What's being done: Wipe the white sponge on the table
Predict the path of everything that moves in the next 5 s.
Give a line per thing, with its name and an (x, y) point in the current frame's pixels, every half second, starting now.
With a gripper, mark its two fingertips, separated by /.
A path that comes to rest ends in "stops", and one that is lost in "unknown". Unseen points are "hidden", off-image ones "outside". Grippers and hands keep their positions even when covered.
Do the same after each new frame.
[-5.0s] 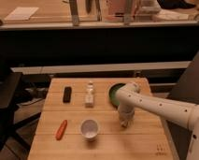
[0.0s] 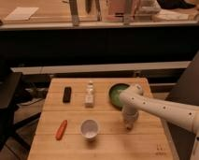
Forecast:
white sponge: (128, 126) (128, 126) (128, 126) (128, 126) (128, 126) (128, 126) (128, 126) (129, 126) (136, 130) (134, 135) (127, 139)
robot's right gripper: (129, 129)/(127, 128) (129, 129)/(127, 128) (129, 129)/(127, 128) (129, 129)/(127, 128) (129, 129)/(127, 128) (129, 129)/(127, 128) (129, 129)/(127, 128) (130, 129)/(128, 128) (138, 133)/(135, 132) (138, 138)/(135, 137) (130, 142)/(127, 141)

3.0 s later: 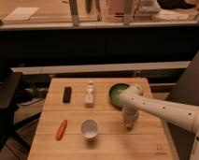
white sponge: (128, 126) (129, 126) (136, 130) (134, 135) (127, 139) (125, 137) (123, 133) (127, 129) (131, 124) (133, 125) (134, 128)
robot's right gripper: (129, 129)/(127, 128) (130, 129)/(128, 128) (138, 133)/(135, 132) (138, 138)/(135, 137) (130, 142)/(127, 141) (130, 142)/(127, 141) (119, 134)/(117, 133) (120, 123)/(118, 123) (131, 123)/(128, 122) (140, 129)/(138, 128) (137, 132)/(135, 131)

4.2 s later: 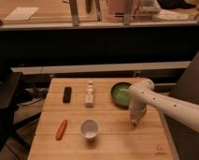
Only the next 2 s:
white sponge: (133, 123) (133, 126) (133, 129) (130, 127) (129, 127)
robot's right gripper: (135, 124)/(132, 123) (140, 133)/(138, 132) (135, 130)/(132, 129) (132, 130)/(130, 129) (130, 129)/(128, 128)

